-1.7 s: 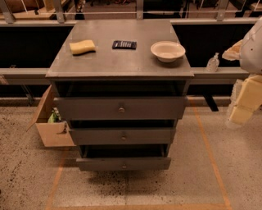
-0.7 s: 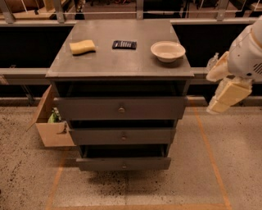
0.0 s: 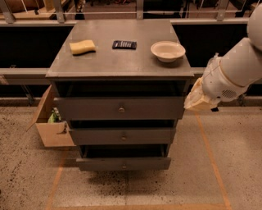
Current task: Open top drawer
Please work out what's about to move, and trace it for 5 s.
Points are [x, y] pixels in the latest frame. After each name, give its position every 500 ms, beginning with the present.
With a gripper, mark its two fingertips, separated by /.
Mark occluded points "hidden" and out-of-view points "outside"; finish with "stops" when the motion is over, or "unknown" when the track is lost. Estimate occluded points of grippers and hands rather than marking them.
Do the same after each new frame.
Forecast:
robot gripper: [185, 103]/[186, 107] [167, 106]/[168, 111] [162, 108]/[163, 112] [163, 108]/[164, 113] [165, 109]/[166, 114] [159, 108]/[160, 112] [154, 108]/[156, 113] [150, 107]/[152, 115] [147, 101]/[151, 119] [145, 94]/[151, 121] [144, 87]/[151, 123]

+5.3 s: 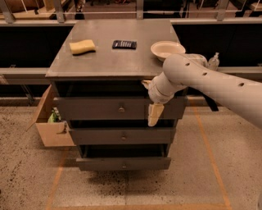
gray drawer with round knob: [122, 85] [122, 85] [122, 85] [122, 85] [122, 86] [122, 88] [122, 96] stops
robot gripper: [142, 82]/[151, 125] [142, 84]/[151, 126] [142, 86]/[151, 126] [142, 90]/[149, 121] [143, 94]/[148, 116] [145, 100]/[148, 113] [147, 112]/[151, 117] [148, 112]/[151, 117] [148, 110]/[153, 121] [146, 107]/[153, 120] [146, 105]/[148, 109]

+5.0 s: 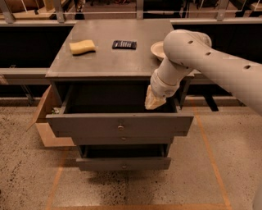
gray drawer with round knob: [122, 98] [122, 98] [122, 98] [122, 98] [122, 99] [121, 105] [121, 113] [121, 119] [120, 124] stops
robot gripper: [146, 105]/[148, 109] [144, 104]/[146, 108] [143, 106]/[145, 110] [143, 109]/[145, 113] [142, 112]/[145, 115] [145, 120]/[147, 124] [147, 129]/[149, 133] [149, 135]/[151, 139] [151, 141]/[153, 146] [155, 143]/[157, 147] [162, 131]/[163, 135]

